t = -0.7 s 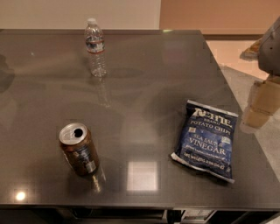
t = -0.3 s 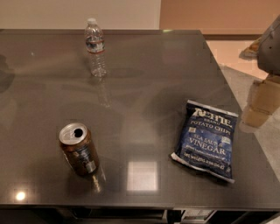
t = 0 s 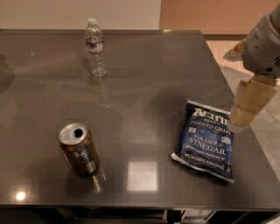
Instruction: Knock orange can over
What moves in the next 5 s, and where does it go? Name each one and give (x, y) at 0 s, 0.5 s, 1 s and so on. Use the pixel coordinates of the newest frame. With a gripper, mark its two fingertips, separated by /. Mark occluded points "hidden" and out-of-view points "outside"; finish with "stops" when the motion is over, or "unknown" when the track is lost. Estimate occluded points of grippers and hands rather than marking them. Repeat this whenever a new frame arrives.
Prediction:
orange soda can: (79, 149) (79, 149) (79, 149) (79, 149) (79, 149) (79, 149) (79, 149) (80, 145) (84, 132) (98, 112) (108, 106)
robot gripper: (233, 130)/(225, 58) (203, 137)/(188, 66) (169, 148)/(152, 76) (136, 160)/(120, 87) (110, 171)/(98, 97) (94, 179)/(86, 104) (82, 172)/(77, 118) (74, 157)/(73, 126) (77, 143)/(77, 114) (93, 124)/(89, 95) (105, 118)/(98, 93)

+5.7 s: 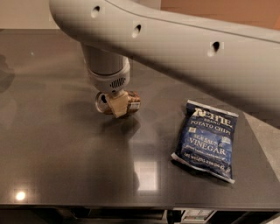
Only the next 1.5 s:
robot gripper: (118, 117)/(109, 97) (125, 120)/(106, 96) (133, 123)/(103, 96) (137, 125)/(101, 95)

